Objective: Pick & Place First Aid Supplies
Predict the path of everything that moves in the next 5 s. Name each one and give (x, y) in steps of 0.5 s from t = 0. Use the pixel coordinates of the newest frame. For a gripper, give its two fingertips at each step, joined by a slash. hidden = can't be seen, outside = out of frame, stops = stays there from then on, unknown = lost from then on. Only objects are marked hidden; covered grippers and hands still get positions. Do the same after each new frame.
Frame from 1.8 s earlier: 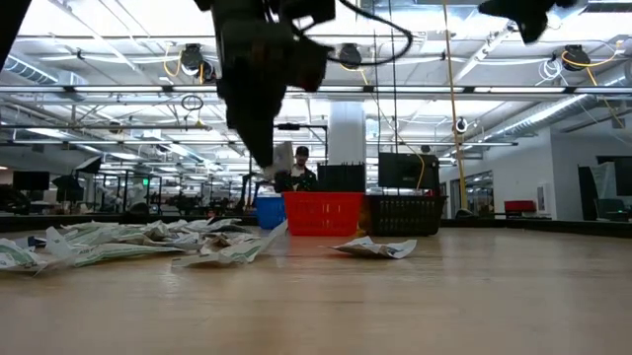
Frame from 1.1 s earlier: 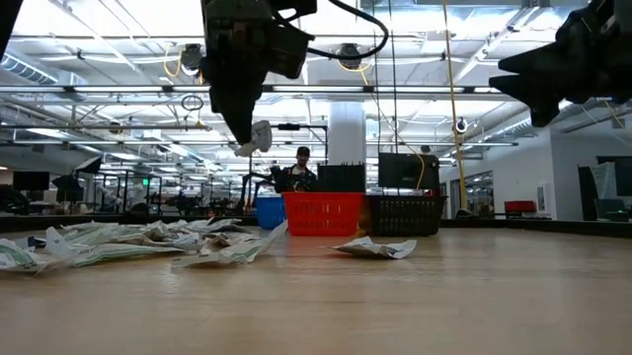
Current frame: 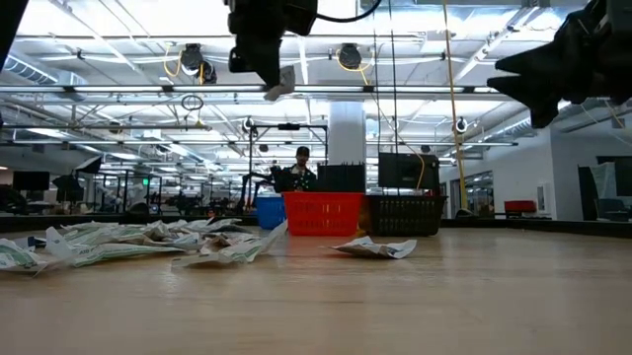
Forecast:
small white first aid packet: (280, 84) (365, 41) (354, 40) (309, 76) (286, 119) (279, 149) (279, 179) (279, 193) hidden hidden hidden
robot's left gripper: (279, 86)/(279, 86) (375, 42)/(375, 42) (380, 31)/(380, 31) (317, 80)/(317, 80) (291, 119)/(291, 119) (286, 147)/(286, 147) (285, 186)/(285, 186) (287, 205)/(287, 205) (285, 200)/(298, 194) (270, 178)/(286, 171) (260, 176)/(274, 170)

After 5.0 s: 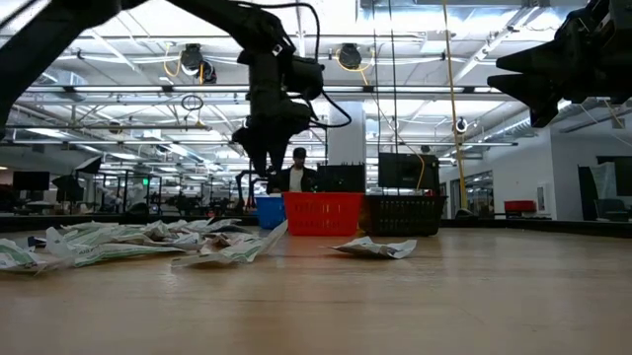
crumpled white first aid packet: (164, 233) (164, 233) (164, 233) (164, 233) (163, 235) (161, 232) (170, 178) (167, 132) (206, 163) (245, 170) (274, 182)
robot's left gripper: (260, 176)/(274, 170) (224, 171)/(237, 163) (182, 172)/(194, 163) (165, 195)/(179, 191) (163, 236)/(173, 241) (170, 240)/(170, 240) (170, 179)/(170, 179) (172, 130)/(172, 130) (201, 172)/(201, 172) (250, 170)/(250, 170) (277, 192)/(277, 192)

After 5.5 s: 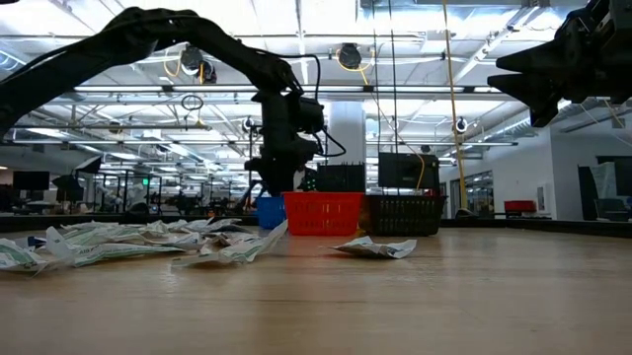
white first aid packet: (178, 242) (178, 242) (178, 242) (178, 242) (178, 242) (178, 242) (178, 242) (175, 242) (177, 233) (169, 132) (209, 130)
robot's left gripper: (276, 200)/(284, 198) (273, 183)/(290, 178) (270, 163)/(286, 157) (265, 143)/(283, 130) (199, 125)/(212, 102) (168, 170)/(176, 156) (189, 227)/(196, 230) (187, 244)/(191, 246) (188, 242)/(189, 243) (196, 134)/(196, 134) (227, 140)/(227, 140)

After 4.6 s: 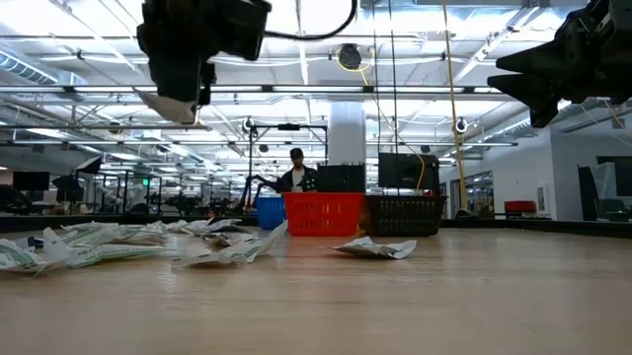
white first aid packet: (167, 107) (219, 136) (227, 157) (256, 166) (279, 175) (282, 192) hidden hidden hidden hidden hidden
robot's left gripper: (194, 121)/(194, 120) (235, 147)/(235, 147) (234, 168)/(234, 168) (268, 170)/(268, 170) (279, 188)/(279, 188) (286, 197)/(289, 197) (281, 199)/(297, 194) (278, 174)/(296, 167) (280, 158)/(297, 146) (244, 149)/(243, 131) (228, 168)/(224, 159)

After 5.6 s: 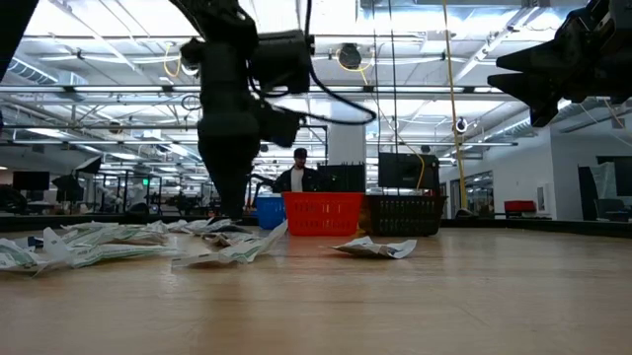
white first aid packet: (219, 227) (219, 228) (220, 229) (210, 170) (164, 150) (238, 154) (270, 164) (282, 188) (286, 195) hidden hidden
robot's left gripper: (237, 219)/(237, 218) (232, 230)/(232, 231) (226, 228)/(226, 228) (214, 166)/(214, 166) (172, 147)/(172, 147) (240, 152)/(240, 152) (274, 163)/(274, 163) (288, 196)/(288, 196) (288, 198)/(301, 194) (276, 185)/(296, 178) (261, 166)/(280, 160)

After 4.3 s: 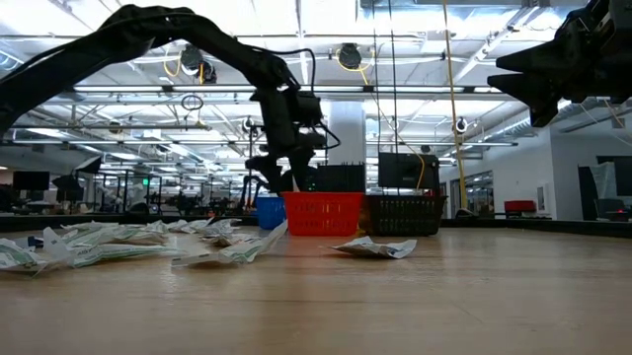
white packet with blue print: (43, 244) (43, 244) (43, 244) (43, 244) (43, 244) (43, 244) (43, 244) (44, 233) (40, 202) (59, 169) (121, 162)
robot's left gripper: (282, 196)/(301, 190) (268, 169)/(286, 162) (243, 165)/(264, 156) (158, 168)/(182, 159) (82, 169)/(109, 163) (39, 205)/(64, 207) (54, 242)/(70, 249) (64, 248)/(64, 248) (63, 201)/(63, 201) (74, 157)/(74, 157) (165, 142)/(165, 142)

